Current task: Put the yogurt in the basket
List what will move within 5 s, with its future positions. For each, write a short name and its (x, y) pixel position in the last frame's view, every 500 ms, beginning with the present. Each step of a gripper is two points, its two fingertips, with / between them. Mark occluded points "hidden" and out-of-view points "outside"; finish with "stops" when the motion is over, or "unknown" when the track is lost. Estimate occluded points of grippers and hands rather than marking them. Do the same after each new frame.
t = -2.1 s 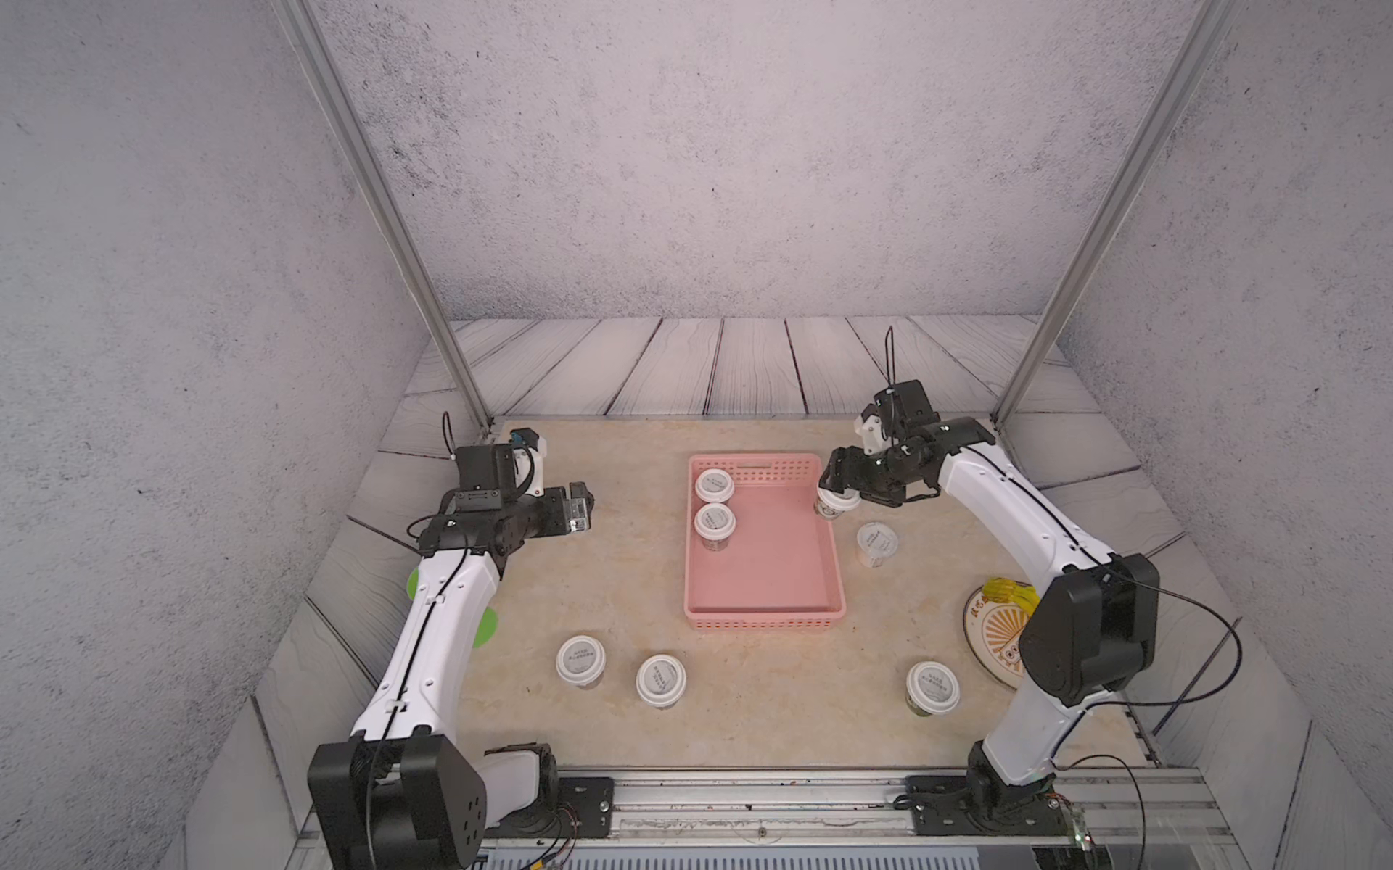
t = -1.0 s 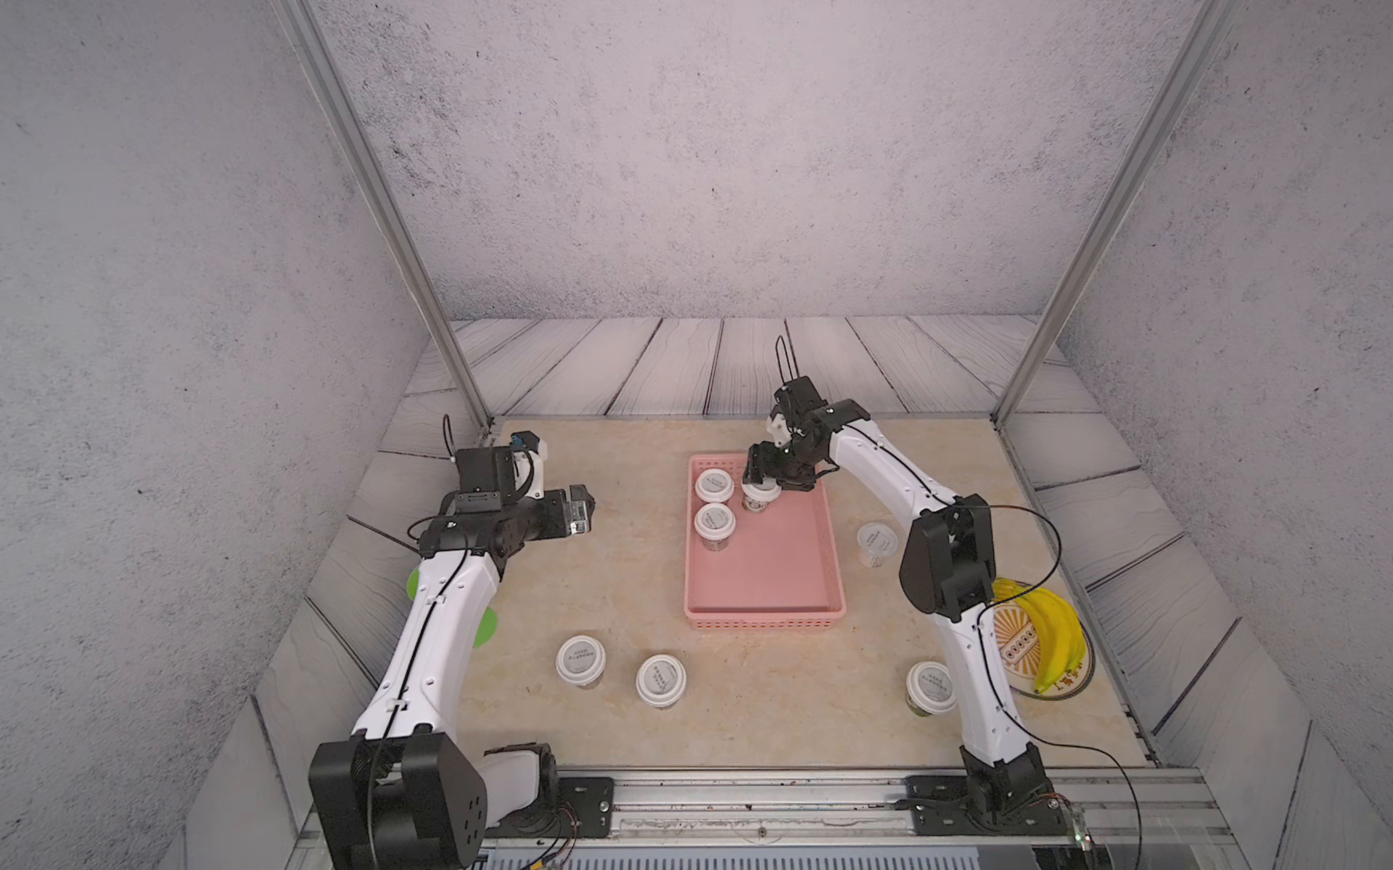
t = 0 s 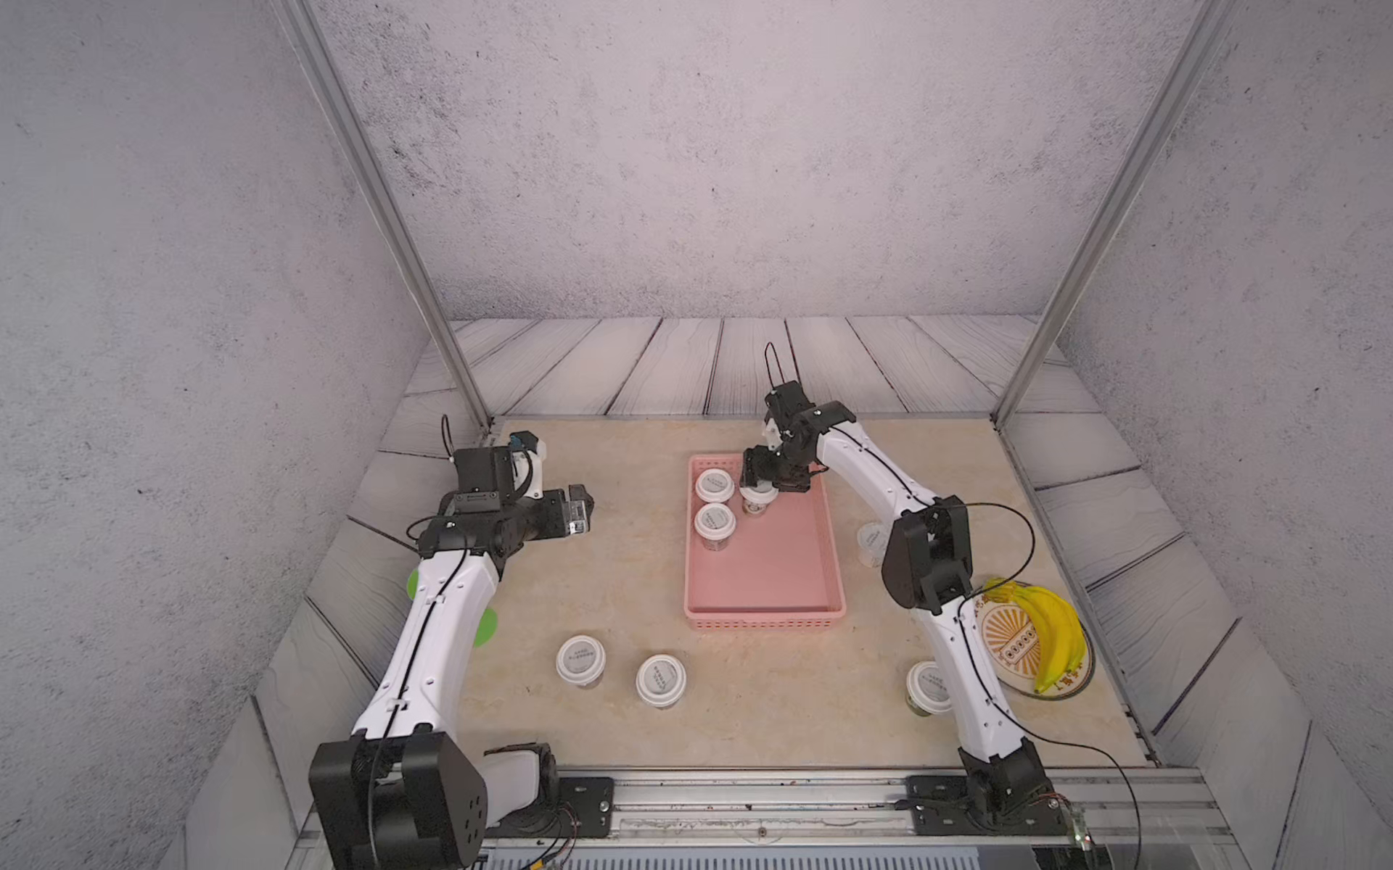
left gripper: (588, 524)/(590, 498) (588, 524)/(590, 498) (588, 525)/(590, 499) (590, 532)/(595, 504) (590, 550)/(602, 522) (588, 598)/(611, 575) (577, 646)/(606, 626) (571, 671)/(601, 655) (569, 679)/(599, 664) stops
right gripper: (744, 487)/(762, 481) (741, 487)/(759, 471) (749, 473)/(759, 450) (767, 479)/(773, 452) (804, 498)/(806, 469) (841, 524)/(841, 493) (863, 540)/(861, 507) (874, 546)/(872, 513) stops

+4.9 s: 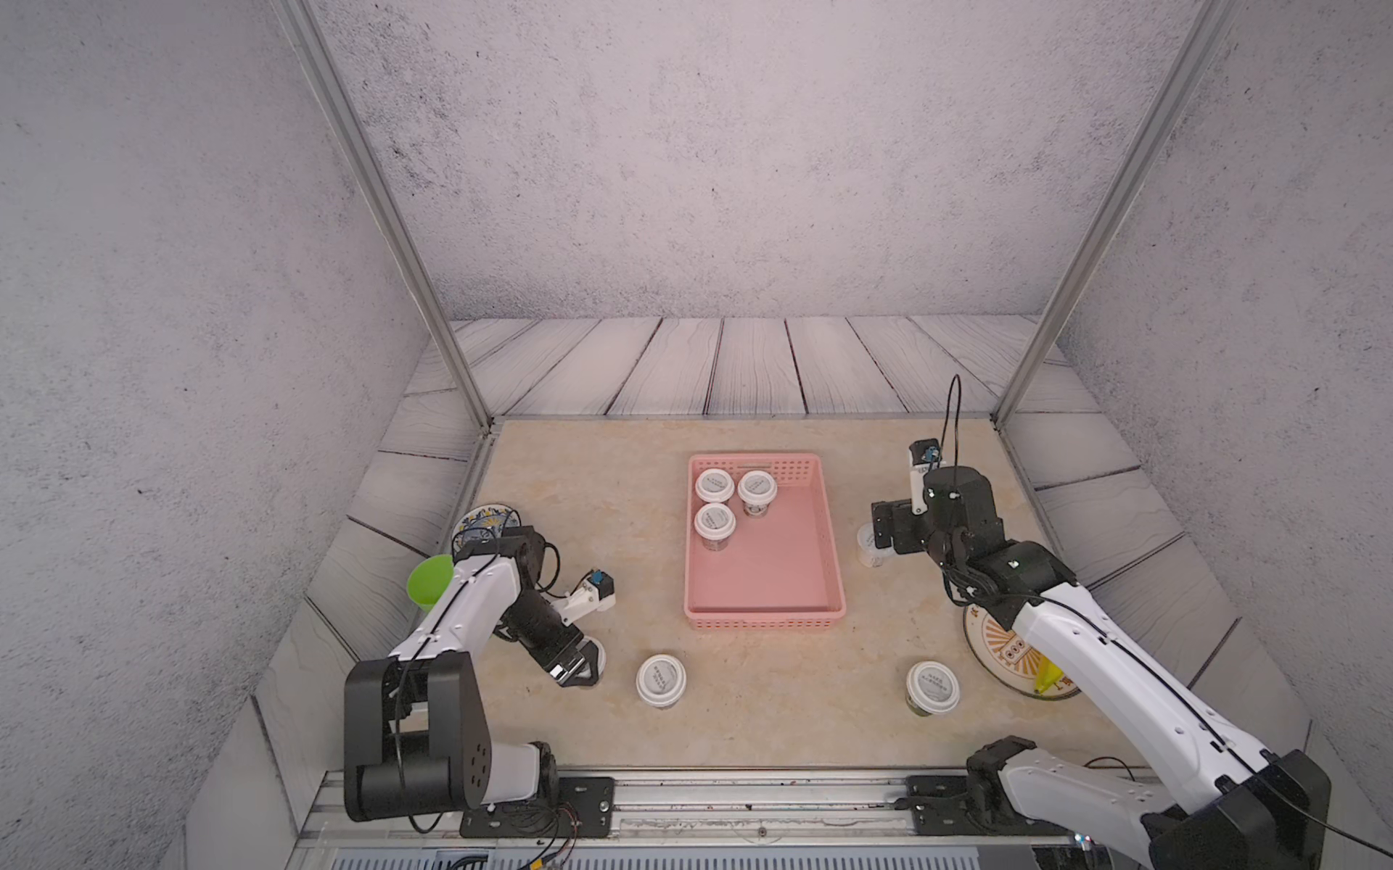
white-lidded yogurt cup: (581, 661) (583, 650) (591, 620) (625, 580) (670, 549) (710, 531) (743, 526) (763, 533) stops
left gripper: (566, 683)/(599, 666) (566, 674)/(597, 658) (574, 646)/(604, 629) (609, 609)/(638, 590) (659, 572)/(686, 554) (705, 546)/(731, 529) (741, 539)/(765, 522) (762, 545)/(786, 527) (766, 549)/(790, 532) (765, 545)/(795, 523) (769, 533)/(796, 508)

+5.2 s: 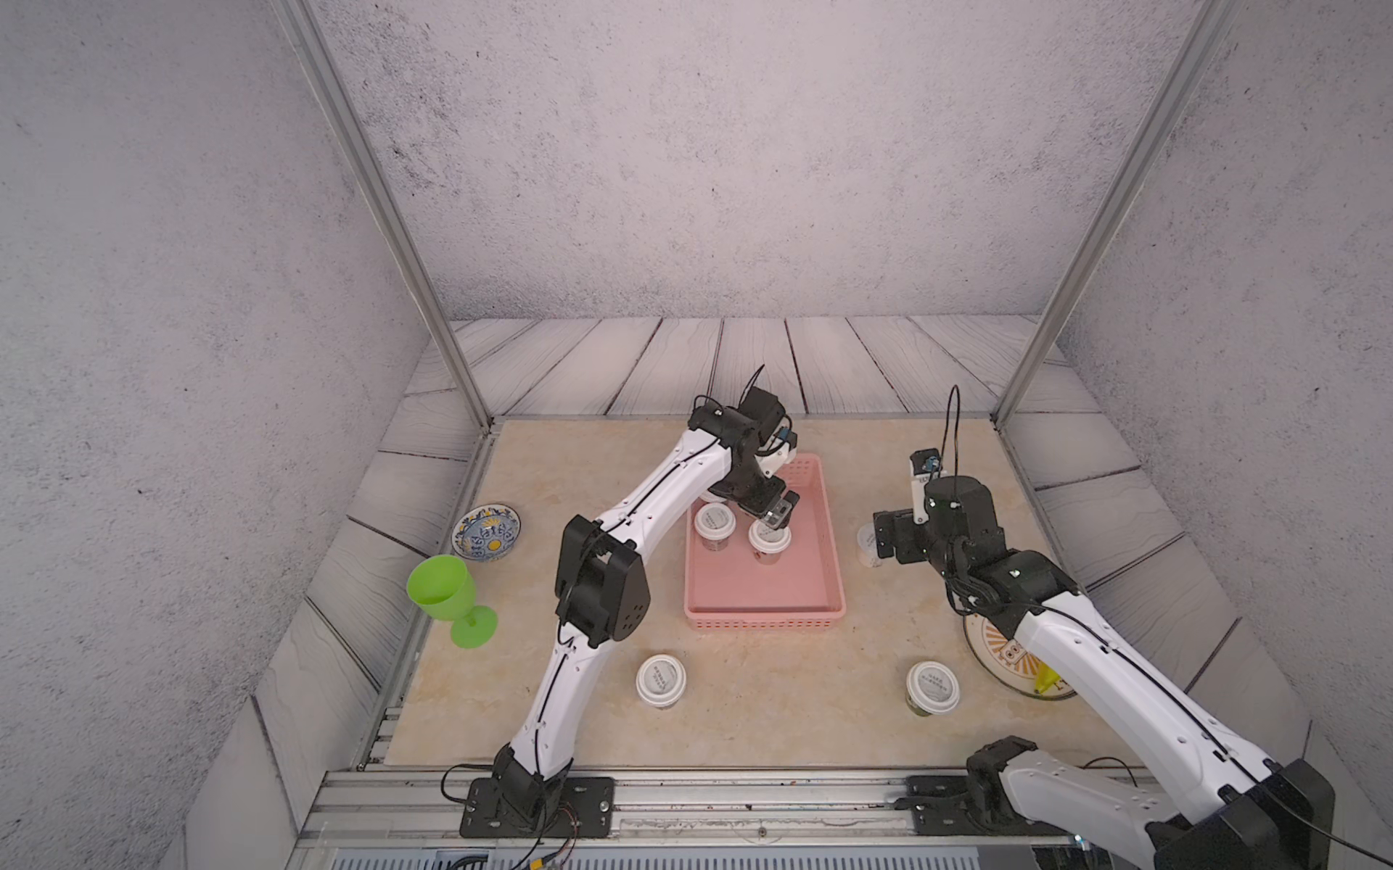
left gripper: (770, 529)/(797, 502) (740, 518)/(766, 487) (683, 539)/(707, 502) (656, 540)/(674, 506) (628, 541)/(640, 510) (623, 542)/(633, 511) (621, 542)/(632, 511) (620, 542)/(631, 511) (620, 542)/(631, 511) (620, 542)/(631, 511) (617, 553)/(633, 523)
right gripper: (877, 555)/(875, 522) (851, 576)/(840, 542) (823, 576)/(808, 546) (804, 573)/(790, 544) (785, 570)/(772, 542) stops

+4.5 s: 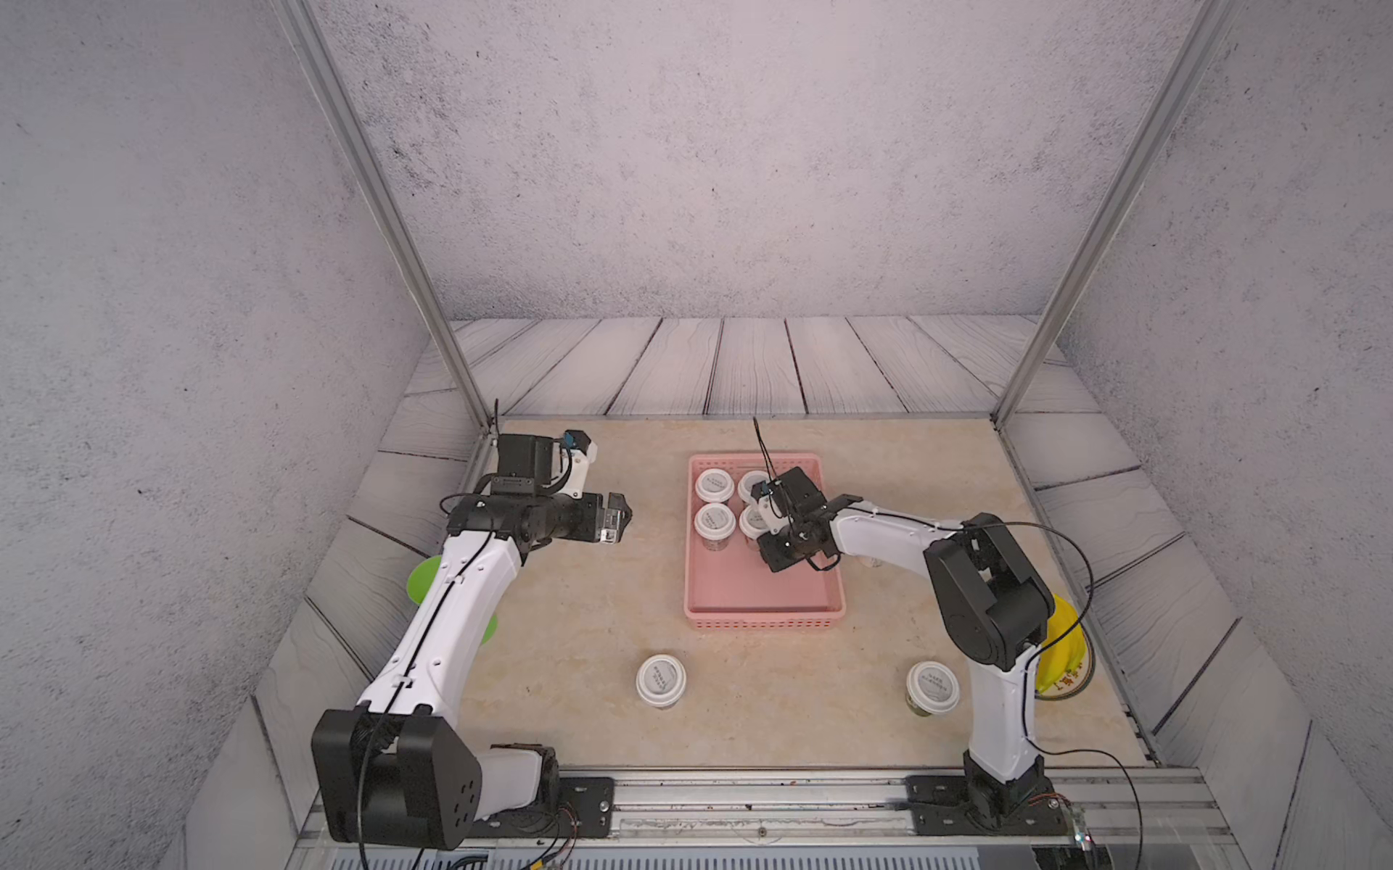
left gripper: (620, 542)/(631, 511) (617, 554)/(633, 524) (615, 595)/(639, 568) (614, 648)/(647, 627) (617, 685)/(656, 668) (629, 699)/(668, 684) (638, 706)/(676, 690) stops
right gripper: (770, 568)/(757, 542) (780, 565)/(767, 537) (796, 564)/(782, 535) (820, 571)/(808, 539) (846, 582)/(835, 547) stops

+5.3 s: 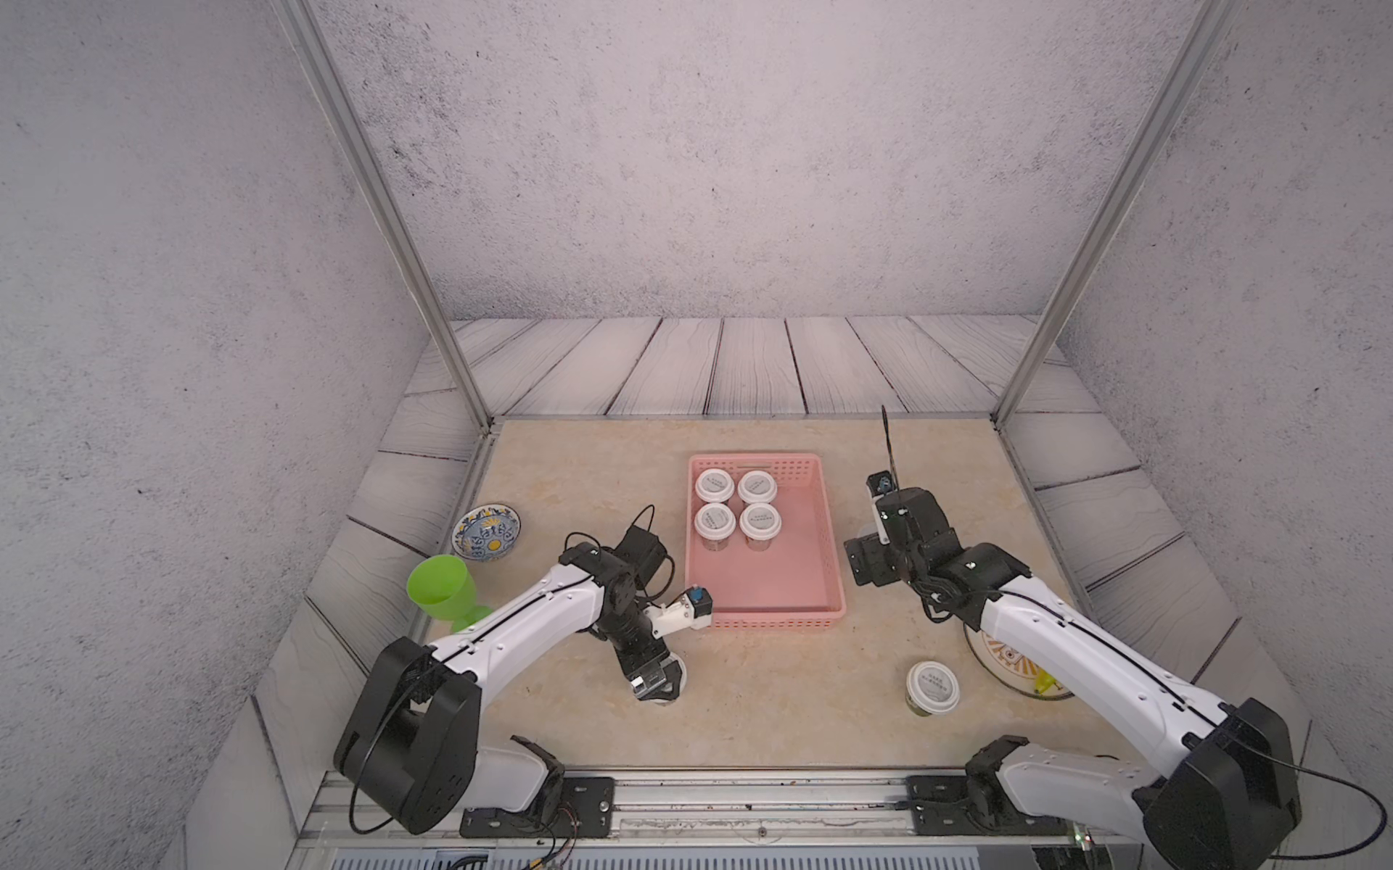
white-lidded yogurt cup: (662, 679) (659, 676) (660, 674) (674, 639) (700, 585) (719, 557) stops
left gripper: (644, 700)/(679, 685) (646, 698)/(679, 683) (647, 697)/(679, 681) (657, 663)/(690, 648) (690, 604)/(719, 586) (719, 570)/(745, 552) (727, 573)/(753, 553) (727, 574)/(753, 554) (724, 578)/(757, 551) (715, 564)/(747, 536) (690, 580)/(720, 545)

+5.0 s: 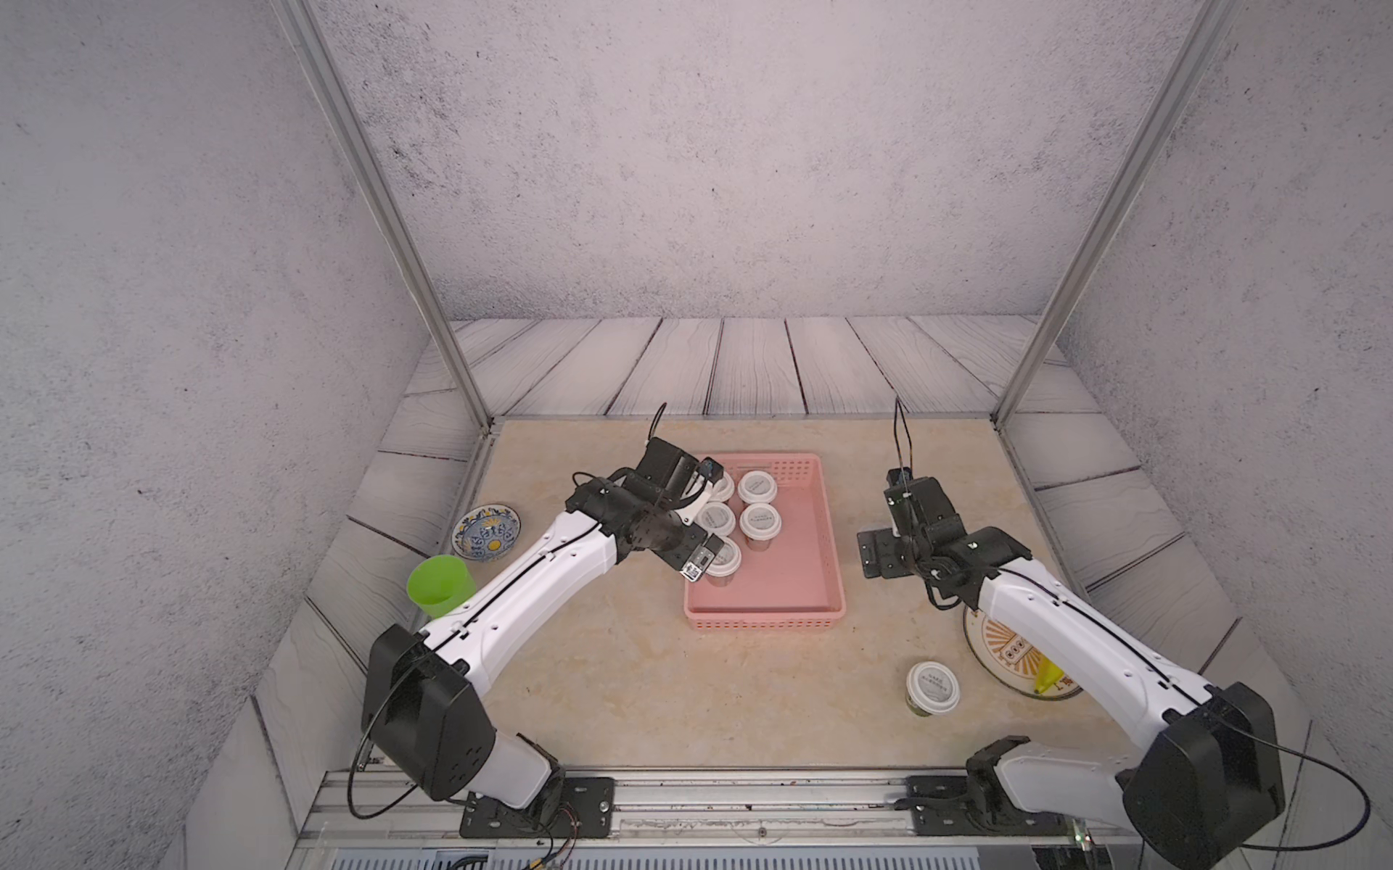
left gripper: (692, 581)/(723, 546) (659, 568)/(679, 531) (637, 555)/(655, 524) (628, 550)/(643, 519) stops
right gripper: (864, 576)/(858, 542) (862, 555)/(860, 522) (858, 542)/(863, 512) (856, 539)/(865, 512) (858, 537)/(866, 513) (858, 537)/(866, 513) (857, 537)/(867, 514) (856, 537)/(869, 516) (857, 537)/(872, 519) (863, 535)/(878, 520) (871, 535)/(886, 522)

